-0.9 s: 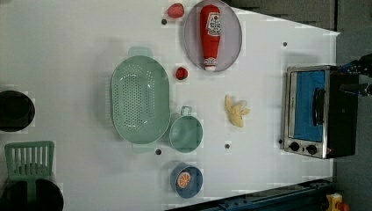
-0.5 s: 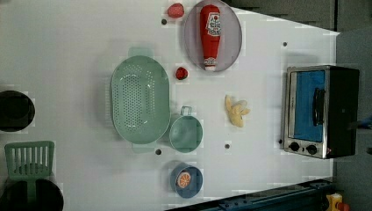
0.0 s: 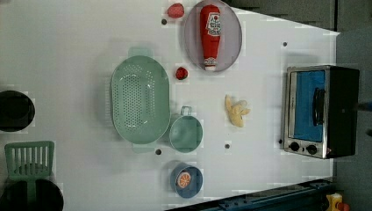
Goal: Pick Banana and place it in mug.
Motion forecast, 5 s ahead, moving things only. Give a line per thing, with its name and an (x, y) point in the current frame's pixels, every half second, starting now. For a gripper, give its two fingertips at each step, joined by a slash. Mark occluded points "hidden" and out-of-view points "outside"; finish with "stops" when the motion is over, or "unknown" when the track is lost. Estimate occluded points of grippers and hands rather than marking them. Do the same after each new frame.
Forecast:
peeled yellow toy banana: (236, 111) (236, 111) (236, 111) (237, 115) (234, 117) (249, 116) (271, 113) (293, 111) (281, 118) (249, 130) (207, 137)
black robot gripper: (355, 107)/(368, 133) (308, 107)/(324, 127) (262, 108)/(280, 122) (235, 110)/(253, 120) (225, 112)/(242, 120) (239, 109)/(256, 117) (261, 105)/(279, 113) (284, 101)/(303, 109) (272, 106)/(291, 115) (241, 118)/(260, 127) (200, 125)/(217, 134)

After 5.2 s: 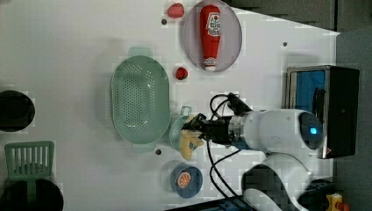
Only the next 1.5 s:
peeled yellow toy banana: (189, 139) (185, 139) (181, 137) (179, 136)
black robot gripper: (183, 127)/(199, 137) (178, 127)/(198, 142) (220, 109)/(242, 129) (251, 96)/(273, 119)

